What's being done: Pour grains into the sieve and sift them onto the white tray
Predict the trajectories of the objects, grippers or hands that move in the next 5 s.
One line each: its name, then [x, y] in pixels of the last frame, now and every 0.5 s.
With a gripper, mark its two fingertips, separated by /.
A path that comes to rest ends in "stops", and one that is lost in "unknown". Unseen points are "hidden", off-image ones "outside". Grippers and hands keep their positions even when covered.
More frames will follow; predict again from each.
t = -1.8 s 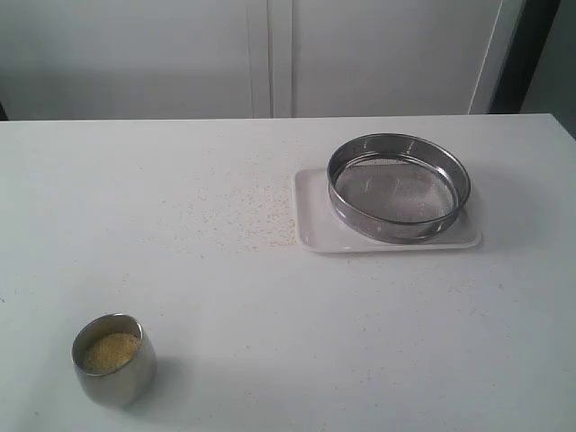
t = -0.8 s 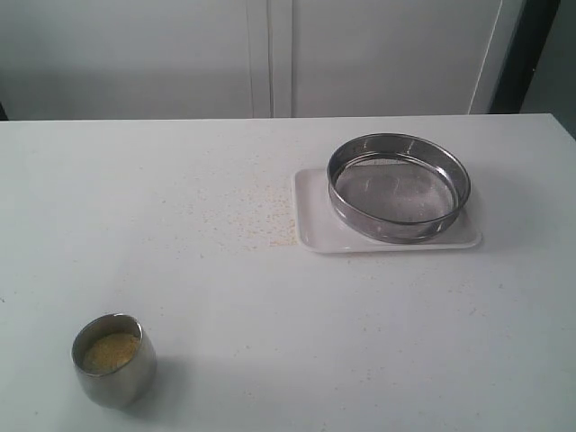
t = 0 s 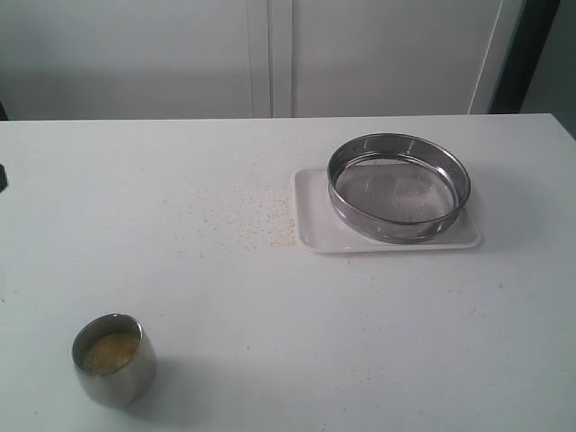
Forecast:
small steel cup: [114, 360] [114, 360] [114, 360] [114, 360] [114, 360] [114, 359] [113, 357] [111, 354] [111, 353] [110, 351] [102, 297]
robot's left gripper: outside/[1, 170] [74, 205]/[119, 243] [92, 295]/[141, 337] [101, 317]/[149, 352] [104, 325]/[151, 360] [109, 331]/[155, 367] [116, 334]/[161, 371] [118, 335]/[159, 369] [118, 335]/[160, 368] [118, 334]/[160, 363] [107, 284]/[154, 304]

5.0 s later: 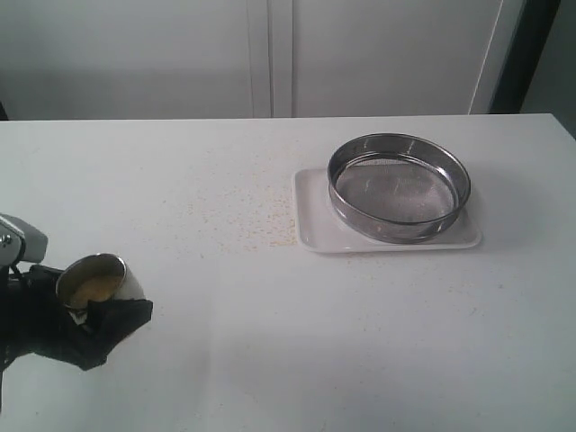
small steel cup: [102, 297] [100, 226] [107, 164] [109, 131] [100, 125] [115, 125] [149, 132] [173, 126] [244, 111] [299, 129] [323, 139]
robot's left gripper: [107, 284]/[154, 304] [105, 222]/[154, 236] [97, 152]/[150, 165] [103, 115]/[167, 145] [81, 98]/[144, 140] [103, 114]/[168, 142] [140, 114]/[199, 151] [164, 109]/[218, 147] [232, 94]/[282, 132] [289, 113]/[335, 153] [313, 119]/[354, 160]

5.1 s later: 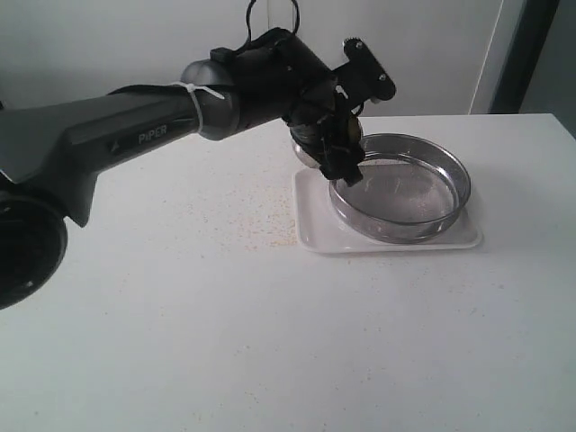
small steel cup: [326, 140] [342, 146] [354, 146] [369, 135] [375, 129] [377, 126] [379, 123] [380, 122] [384, 115] [392, 112] [395, 102]
robot's left gripper: [317, 114]/[357, 157] [329, 110]/[354, 161] [359, 107]/[370, 162] [384, 93]/[382, 150] [393, 91]/[383, 149] [393, 92]/[378, 148] [413, 92]/[382, 141] [419, 95]/[380, 137] [425, 90]/[380, 128] [437, 89]/[391, 124] [433, 77]/[387, 116]

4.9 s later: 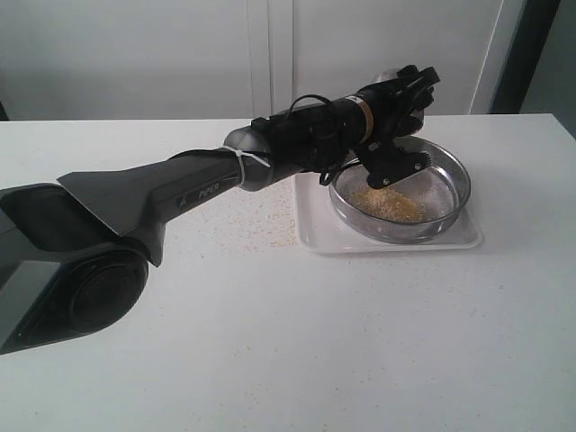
small steel cup: [396, 104] [392, 95] [399, 92] [405, 85] [408, 74] [398, 102] [388, 130] [350, 155] [290, 161] [227, 155] [192, 164]
robot's left gripper: [439, 77]/[394, 117] [435, 73]/[386, 109] [439, 83]/[392, 120] [442, 33]/[423, 98] [434, 10]/[463, 75] [444, 98]/[474, 154] [406, 146]/[441, 192] [338, 148]/[378, 191] [289, 156]/[332, 200] [220, 145]/[268, 183] [158, 159]/[214, 183]

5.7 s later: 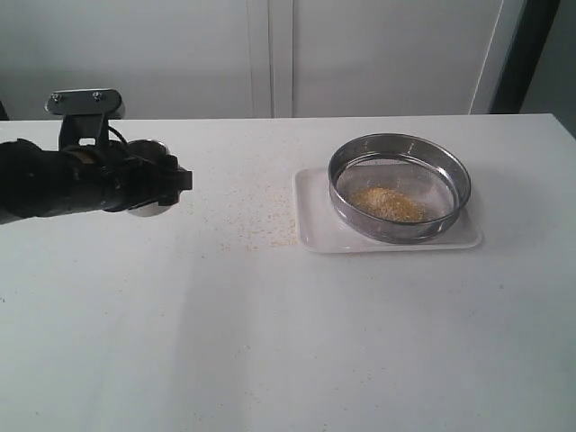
small steel cup: [148, 178] [141, 192] [144, 203] [154, 208] stops
robot's left gripper: [131, 178]/[191, 169] [120, 192]/[176, 181] [129, 205]/[182, 192] [140, 210]/[192, 199] [136, 209]/[196, 198] [132, 191]/[196, 182] [127, 175]/[193, 169] [134, 173]/[166, 174] [104, 214]/[108, 214] [14, 227]/[18, 227] outside

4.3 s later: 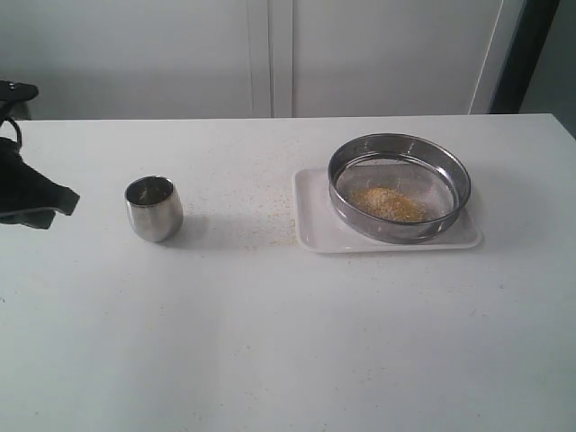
robot's left gripper: [43, 215]/[47, 215] outside outside outside outside stops
robot's right gripper: outside outside outside outside outside outside outside outside outside [542, 134]/[542, 134] [504, 160]/[504, 160]

